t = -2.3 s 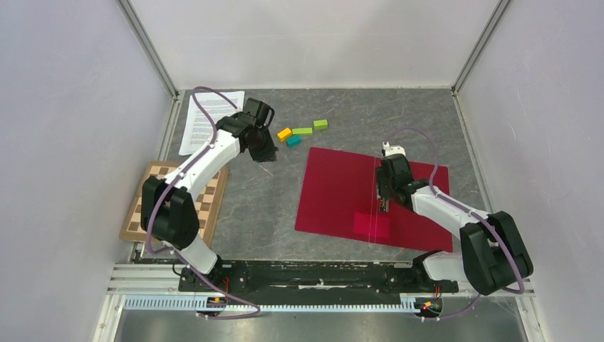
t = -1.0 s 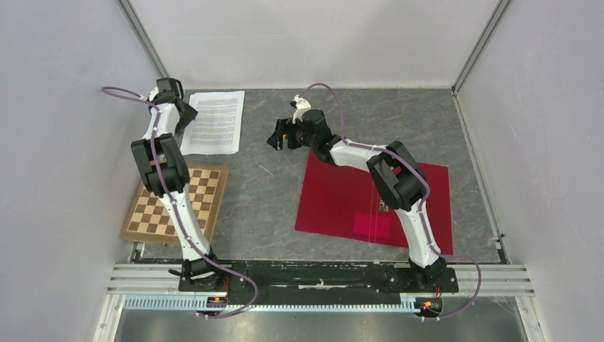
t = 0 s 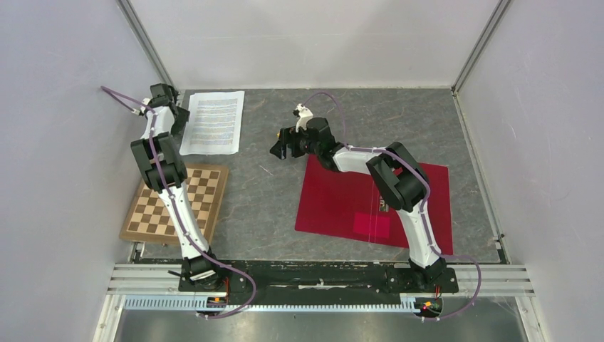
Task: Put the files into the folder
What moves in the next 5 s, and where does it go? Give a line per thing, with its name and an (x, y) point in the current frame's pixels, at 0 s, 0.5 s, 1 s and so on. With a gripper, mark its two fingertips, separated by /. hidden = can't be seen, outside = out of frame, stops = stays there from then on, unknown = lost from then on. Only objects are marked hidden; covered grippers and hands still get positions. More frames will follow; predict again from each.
stack of printed white papers: (213, 122) (223, 120) (235, 122) (240, 125) (240, 125) (239, 125) (238, 125) (237, 125) (239, 123) (235, 110) (285, 87)
yellow block: (284, 134) (284, 134) (284, 134) (284, 134) (283, 136) (278, 142) (278, 143) stops
robot's left gripper: (181, 136)/(187, 122) (196, 137)/(203, 123) (216, 146)/(226, 133) (222, 152)/(233, 142) (218, 149)/(231, 135) (212, 145)/(224, 130) (215, 144)/(226, 129) (218, 142)/(229, 127) (229, 135)/(231, 132) (233, 108)/(233, 108) (279, 95)/(279, 95)
robot's right gripper: (272, 151)/(288, 145) (275, 151)/(291, 145) (280, 157)/(296, 150) (276, 148)/(293, 142) (259, 115)/(277, 108) (262, 115)/(280, 113) (255, 126)/(272, 122) (251, 133)/(266, 128) (249, 136)/(264, 130) (263, 102)/(280, 97) (313, 107)/(327, 100)

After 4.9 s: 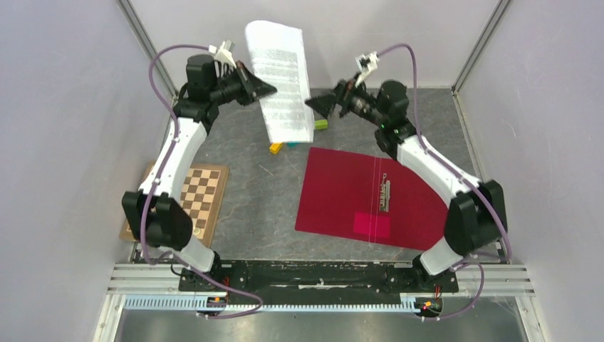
stack of printed white papers: (281, 82) (310, 110) (329, 122) (337, 124) (362, 123) (405, 128) (431, 119) (435, 122) (434, 126) (424, 130) (411, 133)
open red folder: (376, 197) (376, 197) (376, 197) (376, 197) (376, 197) (376, 197) (376, 197) (375, 197) (367, 195) (344, 200) (326, 201)
robot's left gripper: (275, 89)/(275, 89) (300, 124)/(300, 124) (312, 134)/(312, 134) (315, 138)/(317, 140) (297, 143)/(310, 139) (338, 183)/(350, 184) (379, 191)/(388, 193) (388, 191)/(394, 193) (379, 190)/(381, 190) (350, 197)/(352, 197) (338, 188)/(340, 188)
robot's right gripper: (307, 101)/(322, 94) (336, 134)/(346, 123) (343, 139)/(347, 127) (345, 132)/(345, 132) (366, 133)/(366, 133) (404, 128)/(404, 128) (430, 125)/(430, 125) (433, 127)/(433, 127) (430, 131)/(430, 131) (420, 135)/(420, 135) (417, 139)/(417, 139)

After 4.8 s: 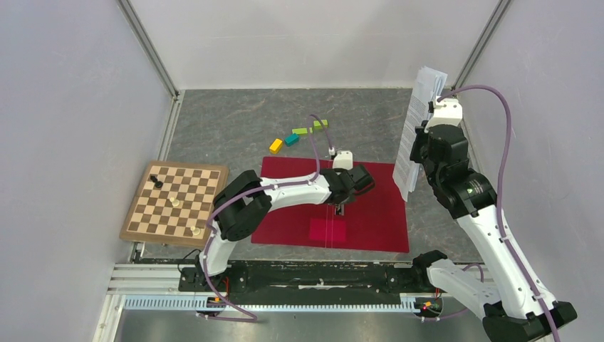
stack of printed white papers: (418, 132) (400, 133) (382, 134) (364, 131) (332, 112) (325, 116) (326, 112) (310, 124) (328, 161) (343, 188) (348, 187)
open red folder: (329, 203) (322, 199) (314, 194) (308, 190) stops
robot's left gripper: (341, 195)/(343, 195) (332, 176)/(334, 176) (323, 184)/(326, 184) (307, 147)/(319, 144) (299, 84)/(298, 85) (295, 88)/(287, 98) (275, 99)/(263, 123) (291, 118)/(290, 123) (320, 183)/(322, 182) (309, 187)/(312, 186) (329, 179)/(331, 179)
robot's right gripper: (418, 137)/(418, 137) (413, 142)/(413, 142) (383, 144)/(383, 144) (367, 132)/(367, 132) (348, 120)/(348, 120) (350, 125)/(350, 125) (363, 139)/(363, 139) (335, 123)/(335, 123) (346, 181)/(346, 181) (364, 185)/(364, 185) (372, 187)/(372, 187)

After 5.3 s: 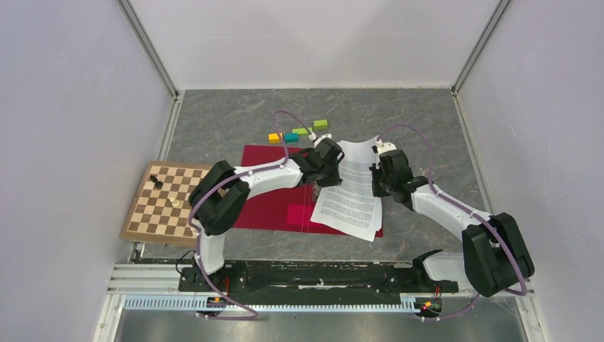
stack of printed white papers: (351, 187) (352, 186) (354, 186) (354, 175) (351, 147) (339, 116) (323, 107) (315, 108) (332, 120) (343, 159) (342, 182)
robot's left gripper: (340, 182)/(340, 182) (337, 184)/(337, 184) (337, 185)/(337, 185) (338, 184)/(338, 184) (331, 151)/(344, 151) (283, 96)/(301, 104) (276, 90)/(283, 113) (284, 98)/(280, 125) (314, 120)/(314, 120) (334, 155)/(334, 155) (330, 181)/(330, 181)
robot's right gripper: (374, 187)/(374, 187) (365, 187)/(371, 186) (366, 188)/(375, 190) (365, 188)/(365, 188) (362, 152)/(362, 152) (356, 124)/(357, 124) (355, 122)/(355, 122) (351, 121)/(351, 121) (353, 133)/(354, 132) (348, 171)/(362, 160) (346, 185)/(358, 174)

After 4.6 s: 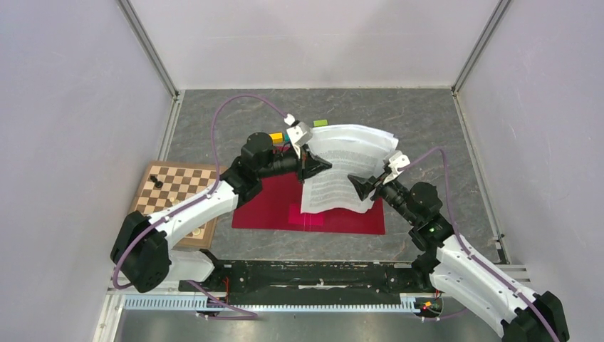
stack of printed white papers: (344, 168) (342, 185) (335, 177) (333, 176) (332, 161) (326, 152) (322, 154) (326, 152) (332, 151) (340, 170) (346, 182)
robot's left gripper: (332, 164)/(332, 164) (328, 179)/(328, 179) (320, 167)/(322, 169) (313, 172)/(317, 176) (321, 169)/(321, 169) (301, 149)/(301, 149) (300, 154)/(300, 154) (306, 152)/(306, 152) (313, 147)/(313, 147) (334, 159)/(334, 159) (330, 172)/(334, 174)
robot's right gripper: (348, 175)/(362, 164) (345, 185)/(357, 173) (341, 177)/(353, 166) (339, 179)/(350, 168) (339, 179)/(354, 163) (344, 156)/(363, 127) (339, 166)/(344, 141) (338, 165)/(341, 148) (339, 148)/(339, 148) (346, 171)/(346, 171) (356, 189)/(356, 189)

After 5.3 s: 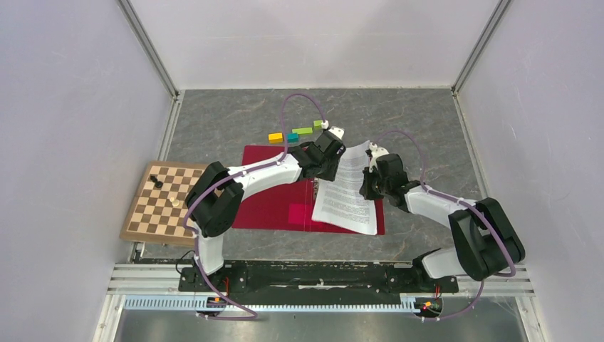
robot's left gripper: (326, 172)/(334, 174) (313, 169)/(317, 170) (313, 184)/(313, 184) (312, 174)/(312, 174) (303, 175)/(303, 175) (313, 185)/(313, 185) (317, 177)/(317, 177) (321, 167)/(321, 167) (319, 167)/(320, 167) (319, 184)/(321, 184) (300, 198)/(300, 198)

